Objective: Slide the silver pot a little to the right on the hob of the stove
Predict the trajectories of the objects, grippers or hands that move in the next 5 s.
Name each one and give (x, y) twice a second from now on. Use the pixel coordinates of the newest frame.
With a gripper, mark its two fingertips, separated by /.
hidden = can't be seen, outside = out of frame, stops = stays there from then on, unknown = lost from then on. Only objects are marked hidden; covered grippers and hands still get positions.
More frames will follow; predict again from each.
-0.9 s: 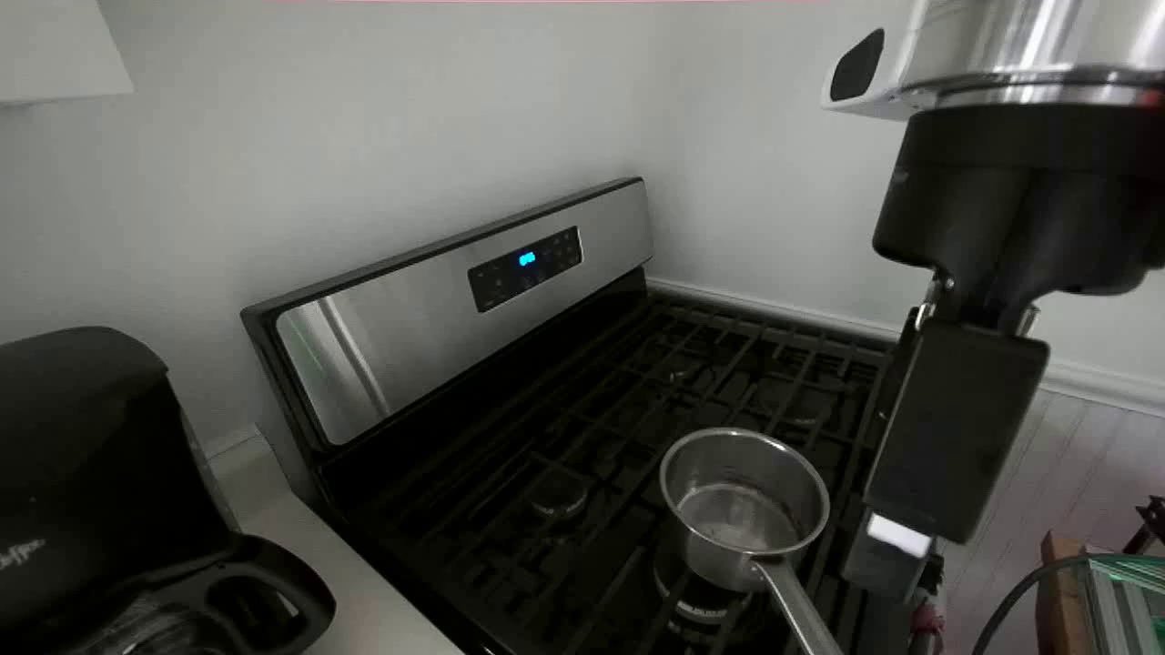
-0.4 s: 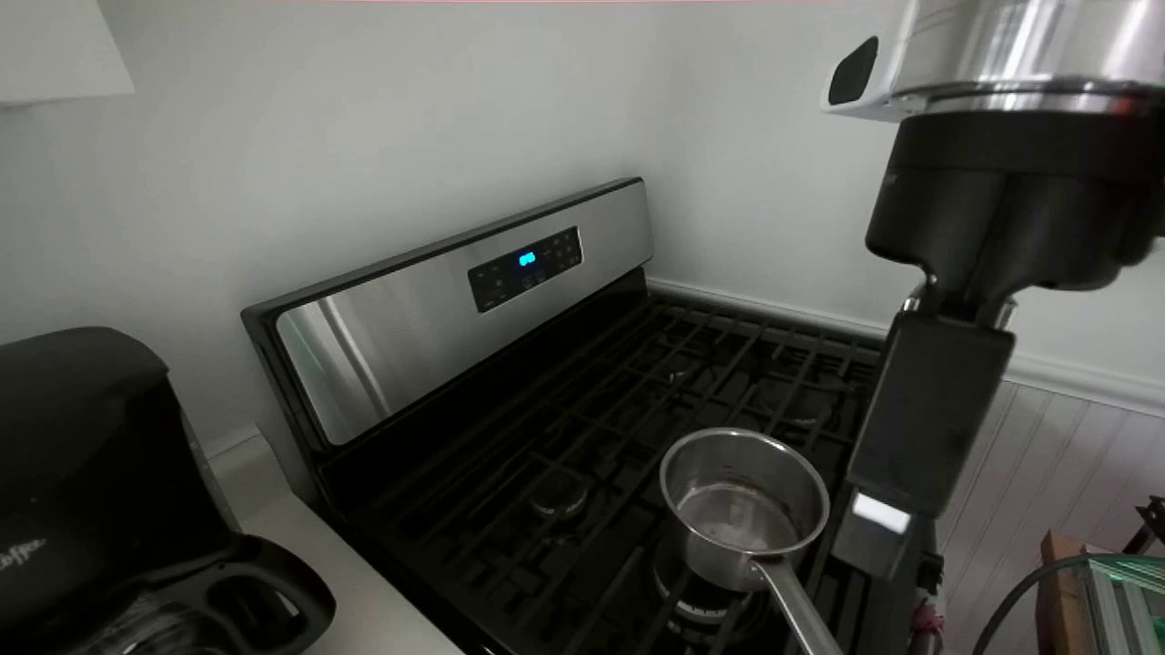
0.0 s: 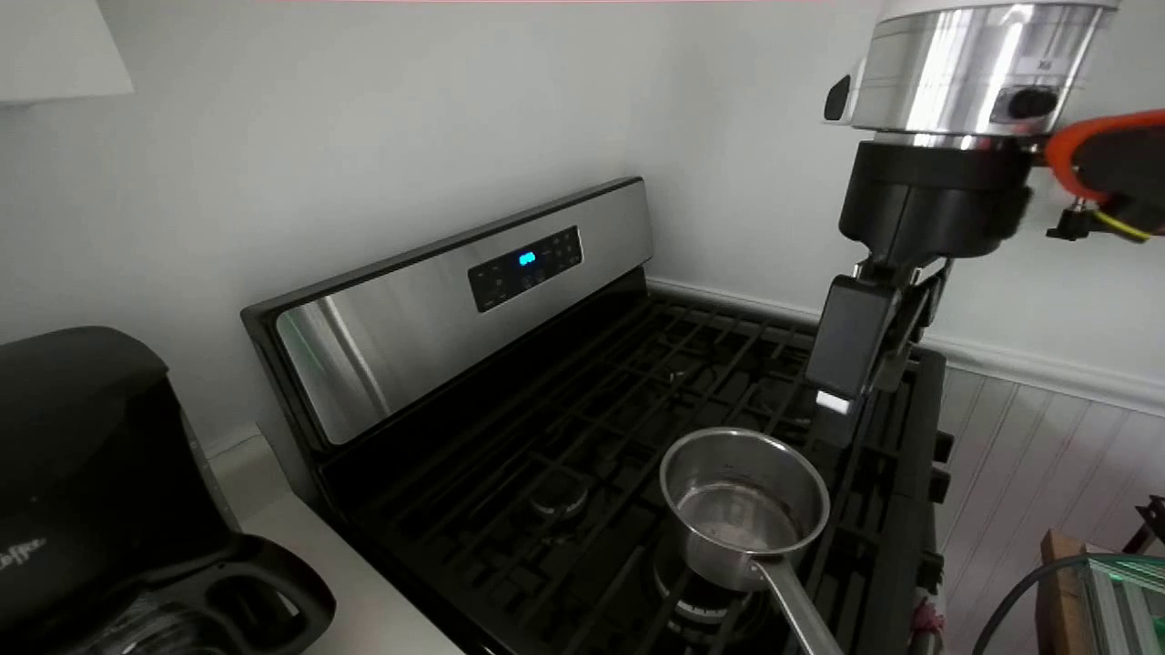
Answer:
silver pot: (745, 517) (745, 517) (745, 517) (745, 517) (745, 517) (745, 517) (747, 516) (750, 507) (748, 468) (747, 430) (752, 411)
gripper: (878, 387)/(830, 437) (850, 361)/(809, 397) (853, 373)/(812, 411) (844, 409)/(808, 446) (837, 442)/(802, 478) (806, 471)/(785, 487) (787, 482)/(784, 483) (784, 476)/(782, 477) (782, 433)/(779, 433) (782, 404)/(779, 405) (785, 383)/(783, 384)

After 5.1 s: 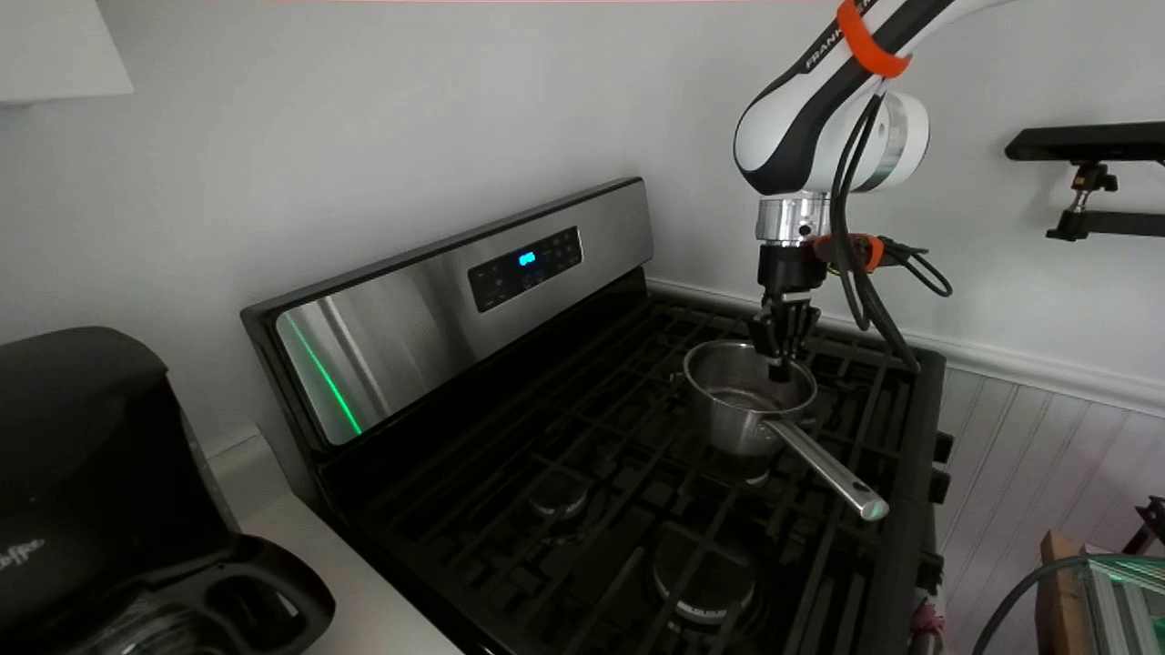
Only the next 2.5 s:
gripper: (782, 382)/(780, 383) (771, 387)/(769, 388) (769, 381)/(759, 384) (774, 355)/(743, 363) (786, 296)/(740, 300) (812, 232)/(759, 239)

